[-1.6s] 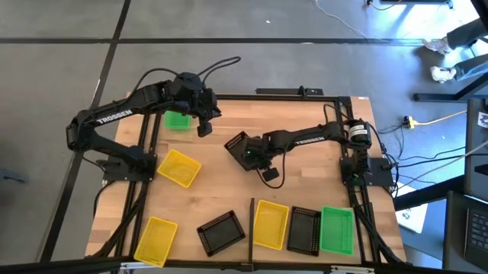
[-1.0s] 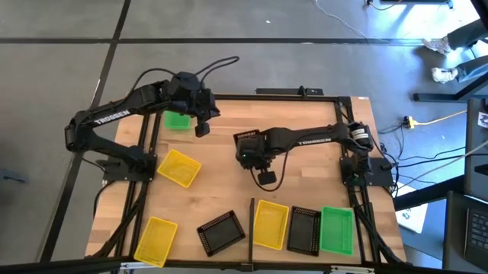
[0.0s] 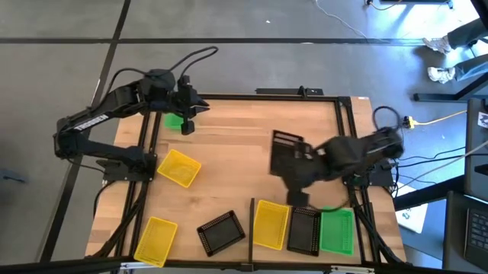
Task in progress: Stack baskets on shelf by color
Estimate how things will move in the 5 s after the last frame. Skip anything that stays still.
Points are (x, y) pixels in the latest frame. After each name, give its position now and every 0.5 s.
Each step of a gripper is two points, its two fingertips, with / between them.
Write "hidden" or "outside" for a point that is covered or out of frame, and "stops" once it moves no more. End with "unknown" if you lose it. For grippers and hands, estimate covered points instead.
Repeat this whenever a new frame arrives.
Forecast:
black plastic basket: (287, 155) (294, 181) (302, 207) (306, 224) (305, 227) stops
robot's left gripper: (209, 106)/(209, 108) (210, 98)/(211, 100) (207, 88)/(208, 90) (205, 84)/(206, 86) (205, 84)/(206, 86) (206, 86)/(207, 88) (206, 87)/(207, 89) (192, 111)/(194, 113) (189, 130)/(190, 131) (186, 141)/(187, 143) (184, 143)/(186, 145)
robot's right gripper: (286, 178)/(286, 178) (315, 195)/(315, 195) (310, 237)/(310, 237) (308, 244)/(308, 244) (308, 243)/(308, 242) (310, 244)/(311, 241) (308, 244)/(309, 241) (297, 227)/(297, 227) (288, 172)/(288, 172) (284, 155)/(285, 154) (282, 151)/(284, 147)

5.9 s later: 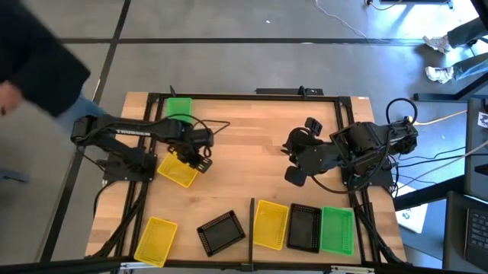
yellow plastic basket: (179, 168) (179, 168) (178, 167) (183, 161) (197, 150) (223, 135) (227, 134) (232, 135) stops
robot's left gripper: (194, 165)/(197, 167) (195, 171)/(199, 174) (196, 169)/(200, 172) (200, 170)/(202, 173) (207, 166)/(207, 166) (229, 153)/(229, 153) (232, 151)/(232, 151) (233, 149)/(233, 151) (232, 144)/(232, 147) (223, 121)/(224, 125) (212, 113)/(213, 116)
robot's right gripper: (282, 151)/(284, 147) (282, 151)/(284, 148) (281, 153)/(283, 149) (281, 153)/(283, 149) (281, 153)/(282, 149) (281, 153)/(282, 149) (281, 153)/(282, 149) (281, 153)/(282, 149) (281, 152)/(282, 149) (286, 138)/(288, 134) (271, 123)/(274, 122)

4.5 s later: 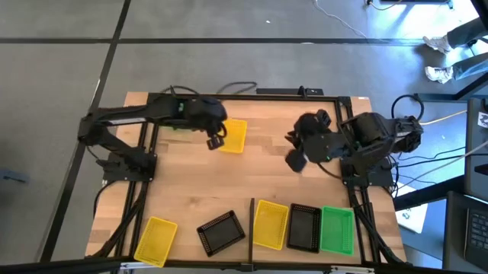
robot's left gripper: (223, 121)/(224, 125) (212, 113)/(213, 116) (210, 112)/(211, 115) (206, 111)/(207, 114) (201, 108)/(203, 112) stops
robot's right gripper: (286, 138)/(288, 134) (271, 123)/(274, 122) (251, 131)/(254, 130) (246, 139)/(249, 138) (241, 140)/(244, 140) (241, 139)/(244, 140) (242, 140)/(245, 140) (244, 140)/(247, 139) (243, 142)/(243, 142) (239, 142)/(239, 142) (257, 137)/(257, 137)

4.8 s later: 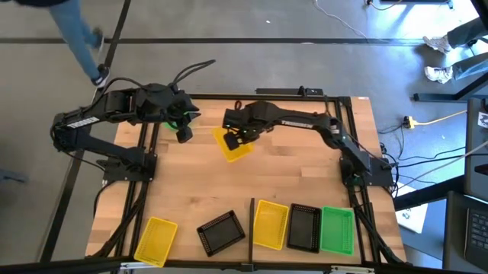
yellow plastic basket: (233, 142) (250, 136) (268, 146) (285, 159) (298, 173) (287, 205) (281, 213) (276, 216) (273, 215) (272, 211) (270, 212)
robot's left gripper: (200, 110)/(201, 113) (199, 108)/(200, 112) (203, 116)/(203, 120) (203, 125)/(203, 128) (204, 121)/(203, 125) (202, 113)/(202, 117) (202, 110)/(202, 113) stops
robot's right gripper: (246, 140)/(246, 140) (263, 132)/(263, 132) (277, 149)/(277, 149) (292, 166)/(292, 166) (313, 184)/(313, 184) (293, 215)/(293, 215) (287, 222)/(287, 222) (285, 222)/(287, 223) (282, 222)/(285, 223) (283, 219)/(284, 219) (278, 217)/(281, 219)

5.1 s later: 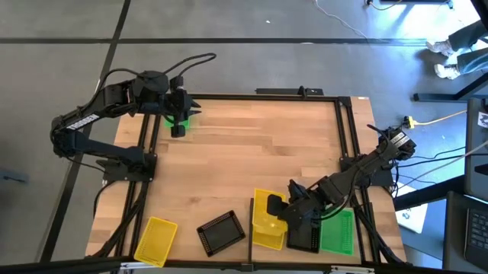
robot's left gripper: (201, 107)/(201, 111) (201, 107)/(201, 111) (201, 107)/(201, 111) (200, 107)/(200, 111) (181, 103)/(183, 104) (180, 103)/(183, 104) (184, 105)/(187, 106) (187, 109)/(190, 109) stops
robot's right gripper: (278, 218)/(281, 219) (280, 222)/(283, 223) (281, 221)/(284, 222) (281, 207)/(284, 208) (287, 170)/(290, 169) (302, 148)/(305, 146) (303, 145)/(306, 142) (298, 140)/(300, 137) (297, 131)/(300, 128) (297, 126)/(300, 124) (297, 124)/(300, 122)

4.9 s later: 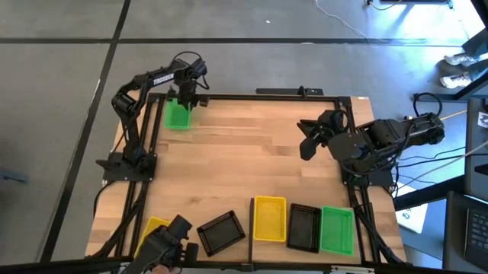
green plastic basket: (178, 113) (181, 113) (182, 107) (183, 100) (203, 102) (221, 110) (226, 118) (231, 130) (233, 135) stops
robot's left gripper: (189, 110)/(192, 110) (193, 109)/(196, 109) (195, 109)/(195, 109) (194, 102)/(194, 102) (209, 113)/(209, 113) (218, 122)/(218, 122) (220, 129)/(220, 129) (226, 143)/(226, 143) (230, 147)/(229, 148) stops

